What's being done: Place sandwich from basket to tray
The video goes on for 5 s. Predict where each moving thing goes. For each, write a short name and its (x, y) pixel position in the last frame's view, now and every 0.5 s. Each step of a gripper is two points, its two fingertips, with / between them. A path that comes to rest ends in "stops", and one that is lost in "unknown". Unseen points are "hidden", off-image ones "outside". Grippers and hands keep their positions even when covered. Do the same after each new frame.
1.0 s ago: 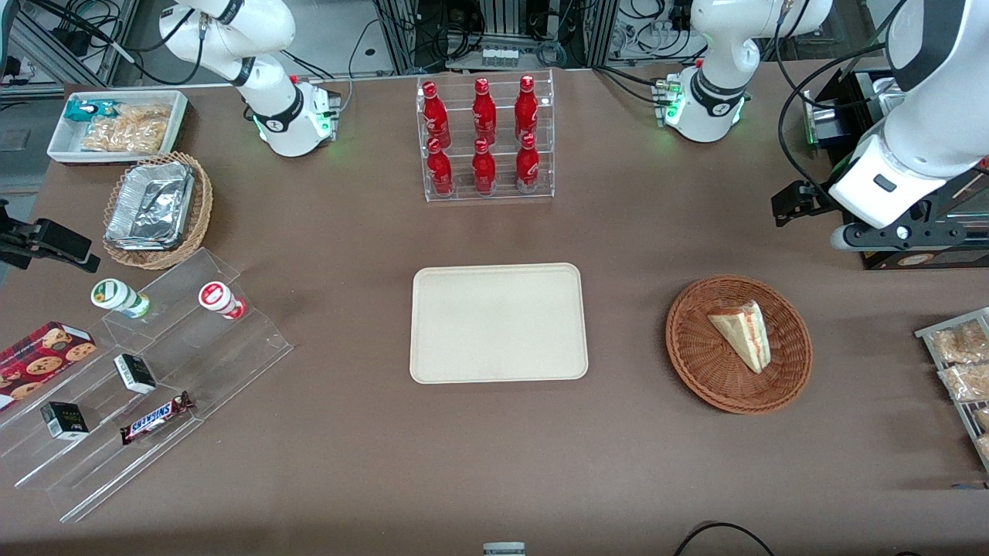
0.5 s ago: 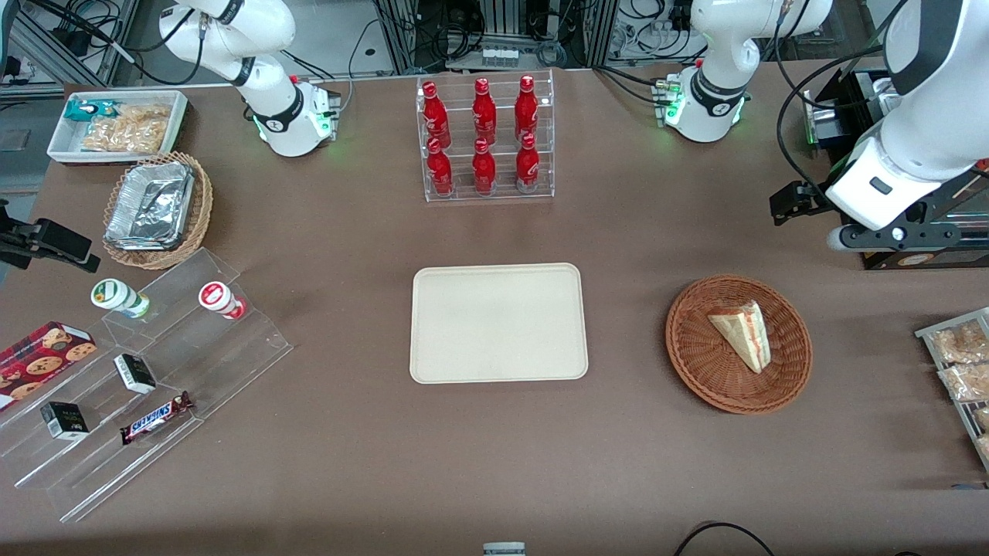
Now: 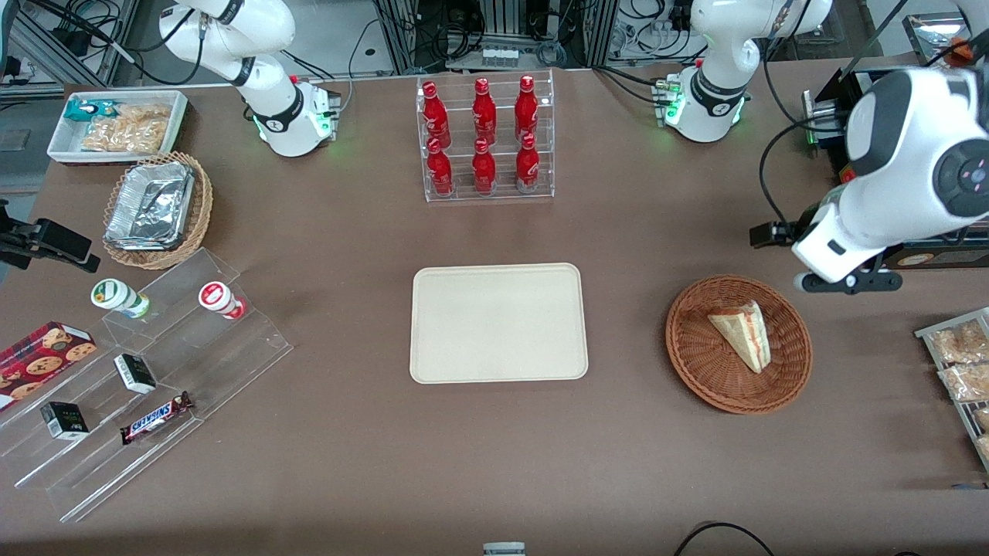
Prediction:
triangular sandwich: (745, 334) (745, 334) (745, 334) (745, 334) (745, 336) (743, 328) (712, 318) (615, 315) (530, 314) (511, 320) (504, 323)
gripper: (758, 242)/(813, 240) (751, 289)/(797, 285) (741, 311)/(782, 300) (737, 334)/(765, 308) (731, 335)/(750, 315) (738, 319)/(745, 315) (713, 303)/(720, 301) (613, 294)/(620, 294) (530, 294)/(537, 293) (506, 304)/(513, 303) (502, 309)/(512, 307)

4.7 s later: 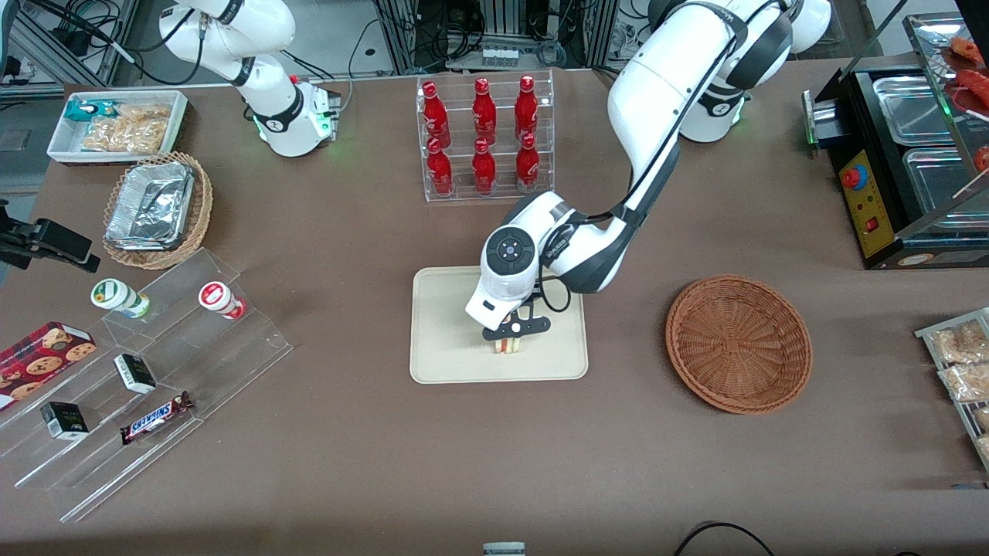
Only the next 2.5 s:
gripper: (505, 307)/(511, 306) (495, 311)/(516, 307) (491, 298)/(535, 289) (541, 300)/(586, 286) (620, 296)/(670, 289) (720, 254)/(777, 256)

